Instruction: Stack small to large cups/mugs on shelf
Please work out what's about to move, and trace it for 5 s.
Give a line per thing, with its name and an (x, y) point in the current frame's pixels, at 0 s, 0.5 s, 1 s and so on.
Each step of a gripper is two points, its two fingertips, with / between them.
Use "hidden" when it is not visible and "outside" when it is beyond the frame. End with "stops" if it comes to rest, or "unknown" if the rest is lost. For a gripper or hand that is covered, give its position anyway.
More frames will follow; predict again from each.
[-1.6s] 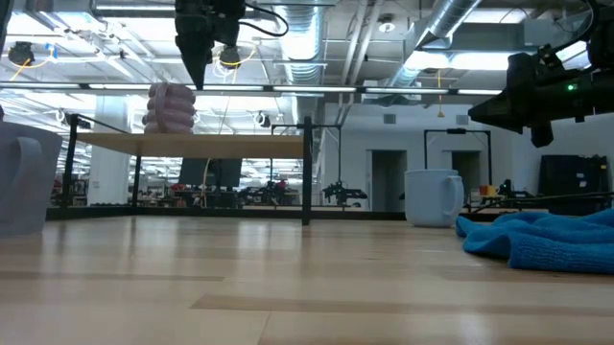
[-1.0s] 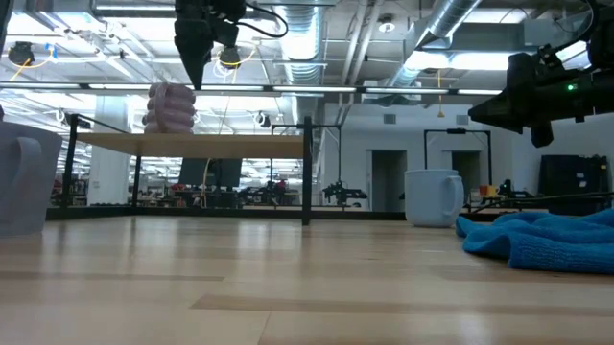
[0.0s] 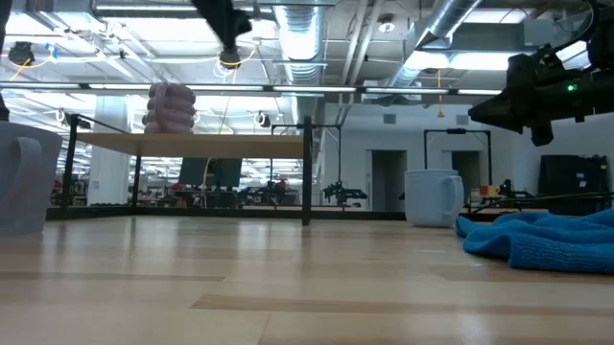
robot's left gripper: (231, 54)/(224, 44) outside outside (150, 33)/(138, 18) (86, 90)/(85, 78) (44, 78)/(50, 72) (16, 86)/(18, 82) (23, 104)/(19, 104) outside outside outside

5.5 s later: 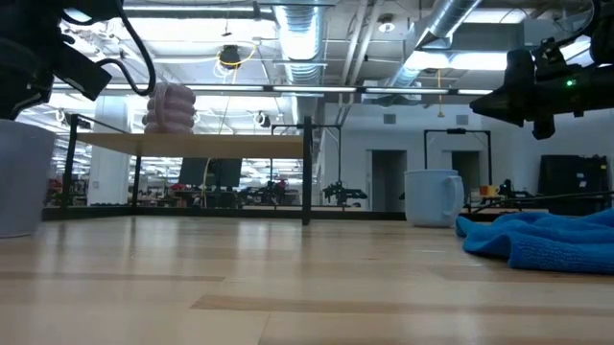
white tapered mug: (12, 178) (7, 178) (5, 178) (5, 178) (5, 178) (6, 178) (7, 178) (9, 178) (21, 178) (86, 175) (192, 146)
robot's left gripper: outside outside outside outside outside outside outside outside (18, 158)/(17, 158) (112, 160)/(112, 160) (186, 142)/(186, 142)

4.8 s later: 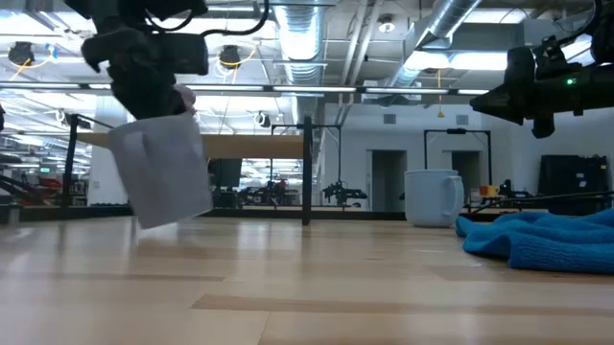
white tapered mug: (162, 170) (237, 111) (240, 41) (232, 39) (228, 60) (229, 77) (224, 96) (212, 108) (209, 109) (215, 111) (217, 111)
robot's left gripper: (173, 149)/(173, 149) (230, 97)/(230, 97) (236, 9)/(236, 9) (225, 12)/(225, 12) (234, 53)/(234, 53) (228, 70)/(228, 70) (227, 85)/(227, 85) (214, 100)/(214, 100) (211, 103)/(211, 103) (220, 104)/(220, 103) (220, 103)/(220, 103)

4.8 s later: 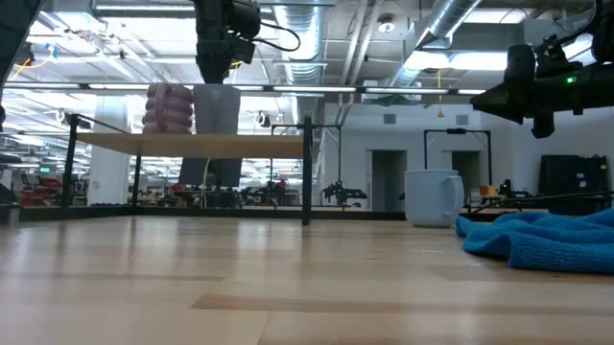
robot's left gripper: (219, 104)/(219, 103) (220, 103)/(220, 103) (220, 104)/(220, 102) (230, 103)/(229, 102) (237, 100)/(236, 99) (237, 100)/(236, 99) (238, 100)/(237, 99) (240, 100)/(239, 99) (239, 100)/(238, 99) (238, 101)/(236, 99) (238, 73)/(238, 70)

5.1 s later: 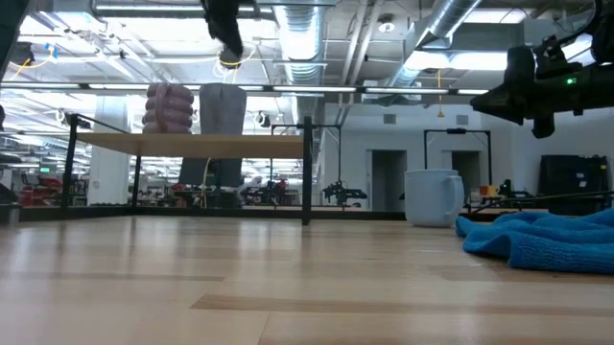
robot's left gripper: (241, 58)/(242, 53) outside (158, 1)/outside (144, 61)/(147, 54) (149, 68)/(151, 60) (153, 69)/(151, 57) (167, 82)/(162, 70) (171, 97)/(168, 88) stops
robot's right gripper: (471, 102)/(474, 106) (471, 106)/(474, 110) (471, 106)/(474, 110) (471, 111)/(474, 115) (471, 116)/(474, 120) (471, 116)/(474, 120) (471, 116)/(474, 120) (471, 116)/(474, 120) (468, 95)/(470, 99) (449, 81)/(450, 84) (428, 133)/(427, 132)

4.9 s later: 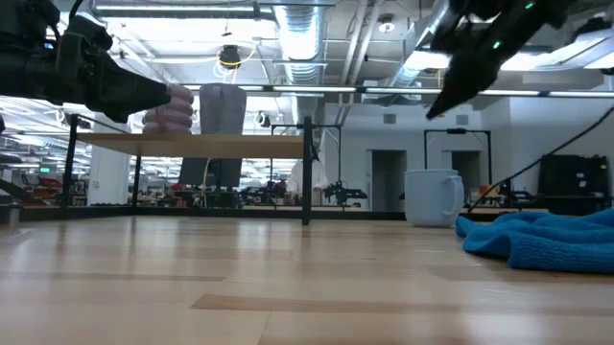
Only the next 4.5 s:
light blue mug: (434, 198) (434, 198) (434, 198) (435, 198) (434, 198) (433, 198) (431, 198) (425, 194) (416, 187) (407, 180)
robot's right gripper: (429, 120)/(429, 120) (428, 161)/(428, 160) (432, 173)/(433, 173) (427, 172)/(428, 171) (421, 169)/(421, 168) (431, 173)/(431, 173) (434, 174)/(434, 174) (422, 170)/(421, 168) (420, 197)/(418, 195) (403, 176)/(403, 176)

